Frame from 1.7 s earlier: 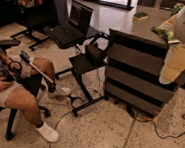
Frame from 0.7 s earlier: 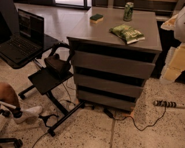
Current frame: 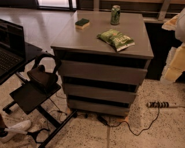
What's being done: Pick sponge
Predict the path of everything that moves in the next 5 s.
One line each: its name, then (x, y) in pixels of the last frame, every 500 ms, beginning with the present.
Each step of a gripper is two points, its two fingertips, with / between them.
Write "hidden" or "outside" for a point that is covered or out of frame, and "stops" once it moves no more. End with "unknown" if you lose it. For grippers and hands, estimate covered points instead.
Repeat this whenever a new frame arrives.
green and yellow sponge: (82, 24) (84, 28) (74, 31) (76, 34) (117, 33) (112, 37) (94, 39) (81, 44) (64, 47) (59, 52) (59, 55)
robot gripper: (164, 83)/(162, 27) (164, 83)/(162, 27) (163, 83)/(161, 27) (163, 82)/(161, 27) (163, 82)/(161, 27) (163, 82)/(160, 27) (163, 82)/(160, 27) (163, 82)/(160, 27) (162, 82)/(160, 27) (162, 82)/(160, 27) (158, 83)/(157, 27)

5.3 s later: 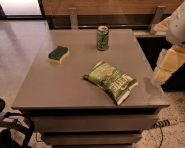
robot gripper: (154, 84)/(153, 28) (126, 87)/(134, 35) (93, 84)/(113, 42) (82, 74)/(106, 39) (77, 68)/(103, 35) (72, 68)/(99, 35) (62, 68)/(88, 37) (51, 71)/(78, 41) (46, 71)/(73, 45) (43, 72)/(71, 48) (41, 70)/(68, 48)

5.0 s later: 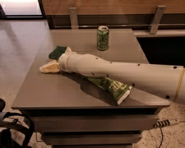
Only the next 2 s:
green and yellow sponge: (58, 55) (53, 57) (51, 57) (51, 55) (51, 53)
robot gripper: (41, 70)/(68, 48) (43, 65)/(62, 50) (43, 64)/(59, 51) (43, 62)/(58, 49) (43, 60)/(58, 47)

